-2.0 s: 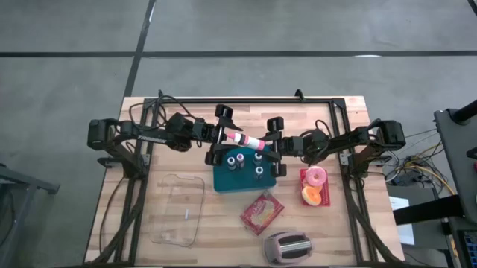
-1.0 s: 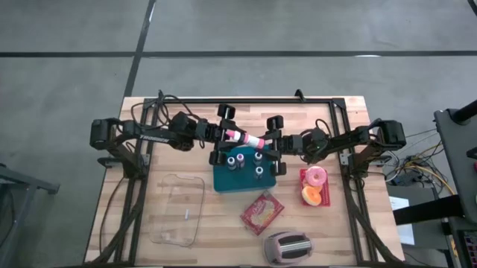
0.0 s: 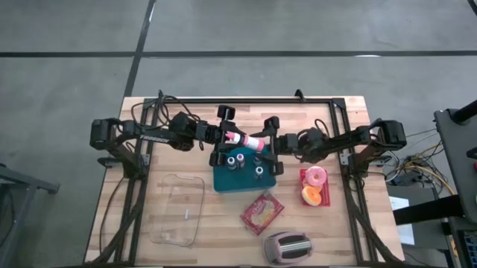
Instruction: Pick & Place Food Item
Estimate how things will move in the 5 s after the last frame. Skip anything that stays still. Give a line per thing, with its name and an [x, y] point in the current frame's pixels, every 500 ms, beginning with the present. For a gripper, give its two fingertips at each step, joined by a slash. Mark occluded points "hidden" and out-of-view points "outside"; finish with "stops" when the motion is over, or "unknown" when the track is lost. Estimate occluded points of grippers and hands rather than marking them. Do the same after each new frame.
pink and white marker: [245, 140] [244, 141] [234, 142] [225, 149] [224, 153] [221, 156] [223, 161] [225, 166] [227, 171] [227, 175] [225, 176]
robot's left gripper: [245, 136]/[243, 145] [246, 137]/[245, 145] [237, 137]/[236, 145] [230, 144]/[229, 151] [229, 148]/[227, 154] [226, 152]/[224, 158] [226, 157]/[224, 163] [231, 162]/[229, 168] [231, 168]/[230, 175] [231, 171]/[230, 178] [229, 173]/[228, 179]
robot's right gripper: [252, 152]/[251, 136] [252, 152]/[251, 136] [260, 157]/[259, 142] [264, 160]/[263, 147] [276, 162]/[274, 147] [287, 162]/[285, 147] [291, 164]/[289, 149] stops

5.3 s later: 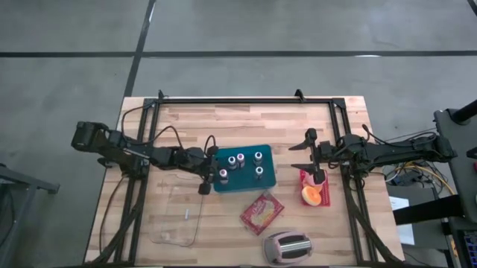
robot's left gripper: [228, 173]/[227, 179] [228, 173]/[226, 179] [227, 176]/[225, 185] [228, 173]/[225, 182] [223, 168]/[221, 178] [223, 170]/[220, 179] [229, 194]/[225, 204] [246, 210]/[243, 223] [248, 212]/[248, 224] [248, 202]/[251, 212] [246, 207]/[249, 217]
robot's right gripper: [291, 164]/[288, 150] [291, 164]/[289, 150] [291, 164]/[289, 150] [291, 164]/[288, 150] [289, 169]/[286, 157] [283, 187]/[280, 174] [284, 184]/[283, 170] [292, 192]/[289, 177] [301, 200]/[298, 186] stops

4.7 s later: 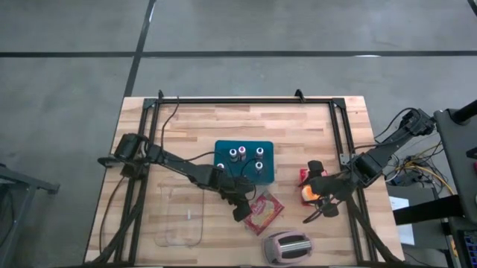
red snack packet: [262, 213] [262, 213] [263, 213] [264, 214] [266, 216] [267, 216] [265, 219] [265, 214] [260, 207] [254, 190] [250, 182]
robot's left gripper: [248, 202]/[251, 212] [245, 207]/[249, 217] [248, 208]/[252, 218] [251, 212]/[253, 221] [253, 211]/[254, 215] [254, 213]/[254, 213] [252, 215]/[252, 215] [251, 208]/[251, 208] [247, 203]/[247, 203] [241, 189]/[241, 189] [236, 180]/[236, 180]
robot's right gripper: [303, 202]/[299, 188] [304, 202]/[300, 188] [304, 202]/[300, 188] [303, 201]/[300, 189] [303, 201]/[300, 188] [303, 201]/[300, 189] [303, 201]/[299, 189] [302, 202]/[298, 189] [299, 200]/[296, 187] [291, 198]/[288, 185] [293, 202]/[289, 187]

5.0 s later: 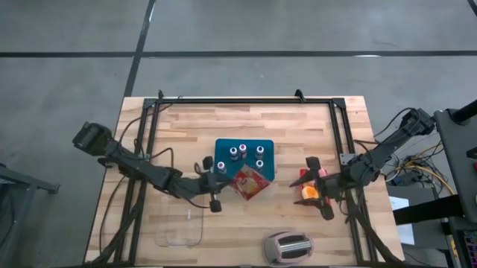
red snack packet: [250, 182] [236, 173] [222, 164] [209, 156] [203, 159] [197, 180] [186, 189] [183, 197] [180, 204] [177, 209] [177, 212]
robot's left gripper: [236, 180]/[236, 180] [223, 172]/[223, 172] [212, 165]/[212, 165] [199, 156]/[199, 156] [193, 156]/[193, 156] [188, 175]/[188, 175] [174, 185]/[174, 185] [169, 196]/[169, 196] [168, 199]/[168, 199] [166, 203]/[166, 203] [167, 202]/[166, 204]
robot's right gripper: [293, 202]/[289, 187] [313, 186]/[309, 171] [322, 176]/[318, 163] [319, 175]/[316, 162] [320, 181]/[316, 168] stops

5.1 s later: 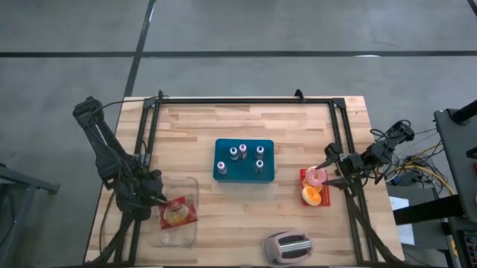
robot's left gripper: [167, 201]/[166, 205] [173, 192]/[172, 201] [176, 189]/[175, 198] [181, 201]/[177, 211] [179, 205]/[173, 214] [186, 189]/[182, 198] [189, 178]/[187, 187] [180, 179]/[177, 188] [183, 176]/[180, 186] [184, 175]/[181, 184] [186, 170]/[184, 179]
robot's right gripper: [321, 183]/[315, 170] [321, 183]/[315, 170] [320, 180]/[315, 166] [330, 182]/[322, 168] [326, 184]/[319, 170] [322, 186]/[316, 172] [320, 183]/[314, 169] [319, 184]/[313, 170] [312, 184]/[308, 170] [308, 180]/[304, 167] [306, 175]/[302, 161]

